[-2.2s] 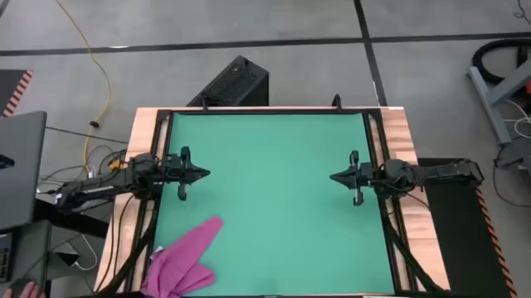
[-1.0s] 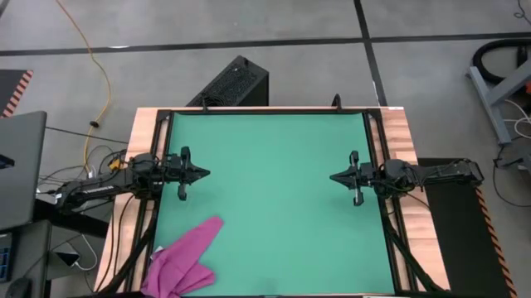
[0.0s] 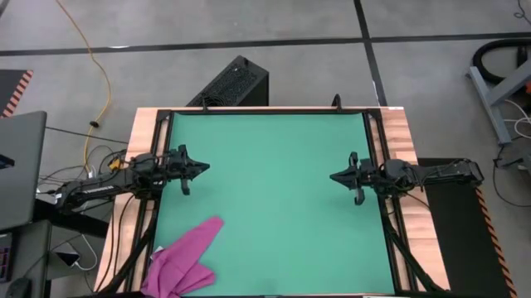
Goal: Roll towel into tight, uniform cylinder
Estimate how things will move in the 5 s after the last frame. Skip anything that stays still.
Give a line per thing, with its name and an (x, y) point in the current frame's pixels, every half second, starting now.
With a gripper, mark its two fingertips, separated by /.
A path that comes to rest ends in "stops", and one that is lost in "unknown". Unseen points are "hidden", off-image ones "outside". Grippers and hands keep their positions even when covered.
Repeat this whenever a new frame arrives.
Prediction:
magenta towel: (182, 262) (182, 262) (182, 262) (182, 262) (182, 262) (182, 262) (182, 262) (188, 257) (195, 252) (231, 218) (254, 186)
robot's left gripper: (210, 166)/(210, 166) (205, 178)/(204, 179) (194, 175)/(192, 182) (218, 199)/(218, 205) (219, 216)/(219, 222) (224, 217)/(221, 223) (225, 216)/(222, 221) (221, 220)/(220, 223) (239, 205)/(239, 205) (266, 158)/(266, 158) (269, 119)/(269, 119)
robot's right gripper: (330, 177)/(329, 176) (330, 176)/(330, 175) (329, 177)/(329, 175) (329, 177)/(329, 176) (329, 178)/(329, 177) (329, 180)/(329, 178) (329, 181)/(329, 179) (329, 181)/(329, 179) (329, 180)/(329, 179) (328, 178)/(328, 176) (315, 180)/(316, 179)

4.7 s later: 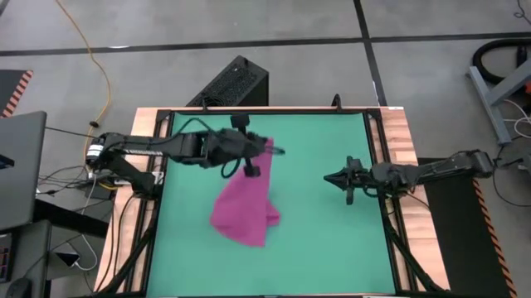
magenta towel: (246, 199) (260, 177) (260, 175) (258, 174) (256, 172) (255, 171) (265, 165) (275, 132) (277, 106) (273, 132) (268, 159)
robot's left gripper: (268, 138)/(268, 138) (268, 114)/(268, 114) (266, 109)/(266, 109) (265, 105)/(265, 105) (265, 106)/(265, 106) (265, 106)/(265, 106) (254, 102)/(254, 102) (227, 89)/(227, 89) (223, 63)/(223, 63) (214, 83)/(214, 83) (210, 154)/(210, 154)
robot's right gripper: (323, 179)/(323, 177) (303, 185)/(304, 184) (283, 208)/(285, 204) (282, 209)/(286, 201) (280, 207)/(285, 200) (272, 210)/(274, 207) (285, 192)/(285, 191) (324, 123)/(324, 123) (335, 87)/(335, 87) (329, 104)/(329, 104) (322, 178)/(322, 178)

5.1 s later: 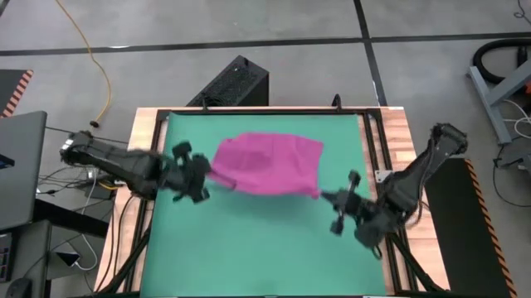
magenta towel: (267, 164) (261, 196) (261, 171) (265, 132) (266, 98) (260, 91) (260, 125) (263, 176) (261, 199) stops
robot's left gripper: (210, 169)/(210, 169) (209, 170)/(209, 170) (201, 134)/(201, 134) (184, 91)/(184, 91) (197, 54)/(197, 54) (192, 58)/(192, 58) (197, 128)/(197, 128) (199, 185)/(199, 185) (203, 181)/(203, 181) (206, 188)/(206, 188) (209, 187)/(210, 189)
robot's right gripper: (320, 194)/(320, 194) (321, 193)/(321, 193) (319, 160)/(319, 160) (344, 91)/(344, 91) (355, 66)/(355, 66) (334, 63)/(334, 63) (324, 145)/(324, 145) (333, 206)/(333, 206) (327, 190)/(327, 190) (321, 194)/(321, 194) (317, 196)/(319, 193)

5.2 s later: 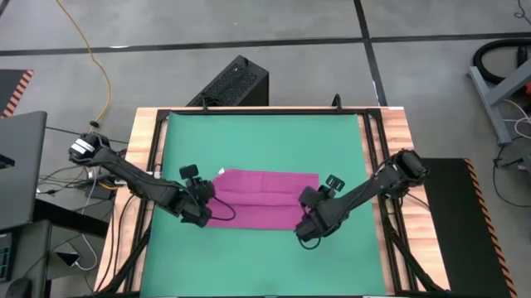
robot's left gripper: (209, 183)/(211, 189) (215, 190)/(216, 200) (218, 224)/(216, 233) (207, 229)/(206, 239) (206, 225)/(205, 234) (210, 219)/(209, 228) (208, 222)/(208, 222) (207, 214)/(207, 214) (208, 218)/(208, 219) (209, 214)/(208, 222) (207, 216)/(207, 216)
robot's right gripper: (316, 194)/(320, 188) (310, 208)/(313, 199) (306, 241)/(308, 231) (308, 243)/(309, 233) (309, 235)/(311, 226) (309, 235)/(311, 226) (311, 230)/(312, 225) (310, 227)/(310, 226) (307, 220)/(307, 220) stops

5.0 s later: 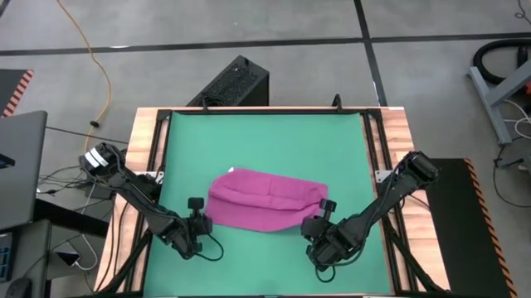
magenta towel: (265, 200) (262, 192) (260, 179) (261, 145) (269, 141) (276, 176) (267, 189) (265, 198) stops
robot's left gripper: (207, 216)/(207, 216) (201, 193)/(201, 193) (202, 156)/(202, 156) (200, 106)/(200, 106) (213, 126)/(213, 126) (209, 175)/(209, 175) (224, 177)/(224, 177) (225, 175)/(225, 175) (227, 166)/(227, 166) (224, 161)/(224, 161) (227, 152)/(227, 152)
robot's right gripper: (307, 221)/(307, 221) (311, 202)/(311, 202) (311, 174)/(311, 174) (311, 135)/(311, 135) (315, 155)/(315, 155) (312, 213)/(312, 213) (284, 236)/(284, 236) (270, 234)/(269, 230) (271, 224)/(270, 217) (271, 215)/(271, 210) (272, 209)/(272, 205)

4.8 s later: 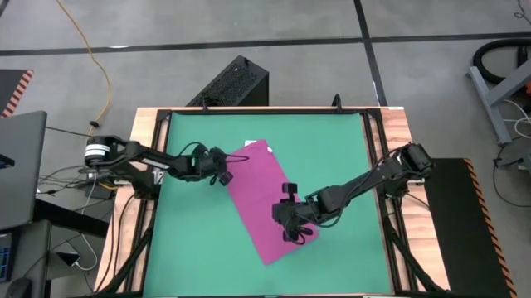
magenta towel: (265, 200) (265, 199) (265, 199) (265, 199) (265, 199) (265, 198) (270, 194) (272, 191) (268, 189) (257, 184) (252, 182)
robot's left gripper: (223, 160)/(223, 160) (236, 139)/(236, 139) (231, 162)/(231, 162) (227, 164)/(227, 164) (226, 165)/(226, 165) (225, 165)/(225, 165) (225, 166)/(225, 166) (235, 190)/(235, 191) (255, 207)/(255, 207) (234, 197)/(234, 197) (235, 203)/(235, 203)
robot's right gripper: (273, 215)/(273, 210) (272, 196)/(272, 192) (262, 157)/(262, 157) (261, 146)/(261, 145) (261, 146)/(261, 146) (271, 148)/(271, 148) (284, 146)/(284, 145) (284, 146)/(285, 143) (302, 159)/(302, 158) (298, 169)/(298, 168) (279, 210)/(279, 208)

